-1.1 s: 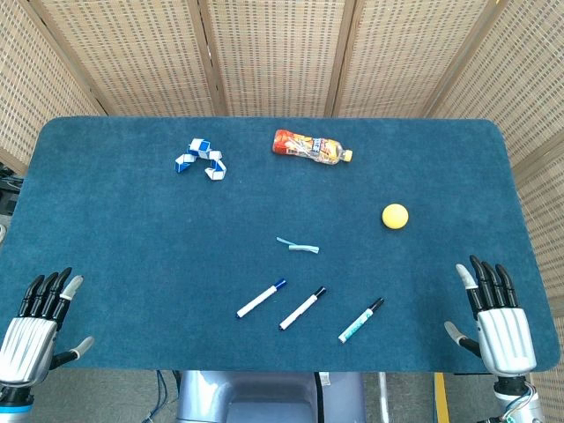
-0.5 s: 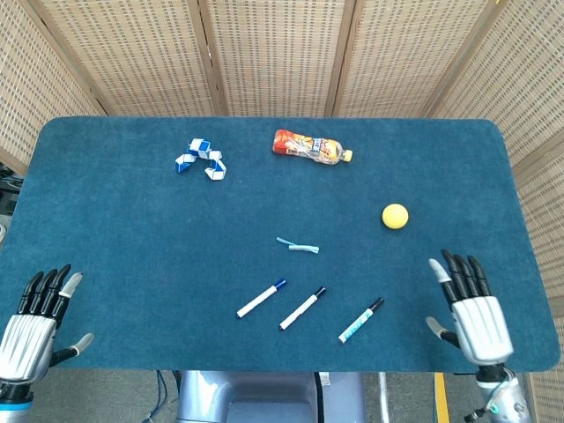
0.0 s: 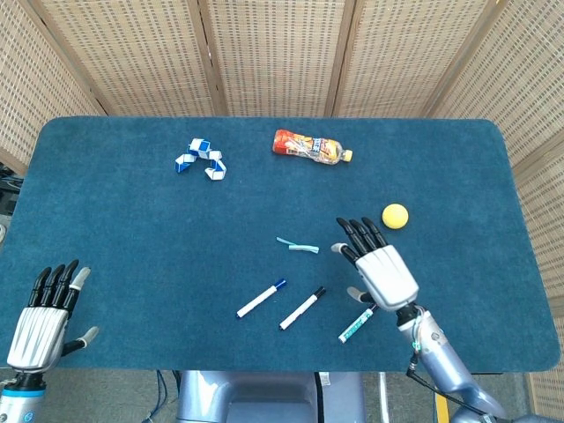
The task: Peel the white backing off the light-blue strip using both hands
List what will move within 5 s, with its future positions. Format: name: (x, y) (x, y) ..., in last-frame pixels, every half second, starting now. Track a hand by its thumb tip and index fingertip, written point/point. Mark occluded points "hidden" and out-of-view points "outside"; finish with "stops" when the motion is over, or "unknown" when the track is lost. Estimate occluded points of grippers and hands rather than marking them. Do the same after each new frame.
light-blue strip: (304, 249) (304, 249) (304, 249) (304, 249) (304, 249) (304, 248) (303, 248) (291, 246) (281, 247) (273, 249) (271, 246)
thin pale backing strip: (287, 241) (287, 241) (287, 241) (287, 241) (287, 241) (287, 243) (286, 246) (274, 246) (263, 247) (255, 250) (253, 245)
left robot hand: (96, 329)/(87, 269) (96, 323)/(89, 263) (97, 321)/(88, 260) (98, 320)/(90, 259) (99, 321)/(92, 260) (99, 321)/(92, 260) (99, 322)/(92, 261) (112, 294)/(110, 235) (147, 251)/(159, 199) (206, 247)/(221, 213) (226, 255)/(232, 230)
right robot hand: (349, 290)/(333, 249) (297, 274)/(287, 238) (298, 257)/(292, 233) (308, 255)/(305, 236) (308, 254)/(305, 241) (309, 251)/(307, 244) (308, 249)/(307, 243) (297, 247)/(294, 241) (287, 247)/(283, 241) (278, 250)/(275, 243) (277, 247)/(274, 240)

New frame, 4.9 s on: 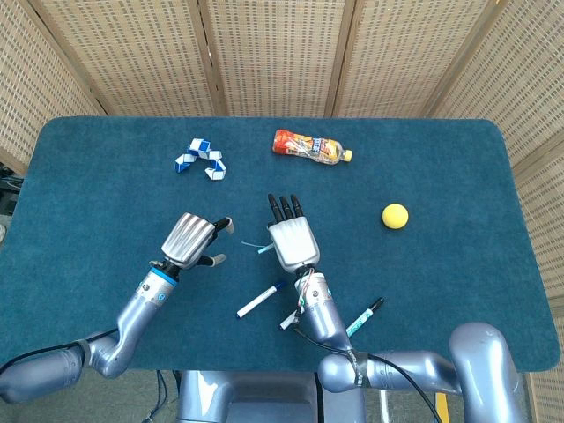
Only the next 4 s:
thin pale backing strip: (254, 245) (251, 246) (251, 244) (252, 244) (254, 243) (253, 241) (240, 231) (186, 219) (173, 220)
left robot hand: (224, 256)/(231, 231) (235, 249)/(238, 228) (245, 247)/(246, 232) (252, 247)/(251, 239) (255, 245)/(253, 240) (256, 244)/(254, 239) (240, 235)/(239, 230) (187, 222)/(184, 209) (149, 217)/(141, 166)
right robot hand: (278, 247)/(274, 240) (275, 247)/(271, 240) (274, 247)/(271, 240) (275, 247)/(272, 240) (276, 247)/(273, 240) (277, 246)/(274, 239) (280, 244)/(277, 237) (285, 242)/(282, 235) (291, 246)/(277, 196)

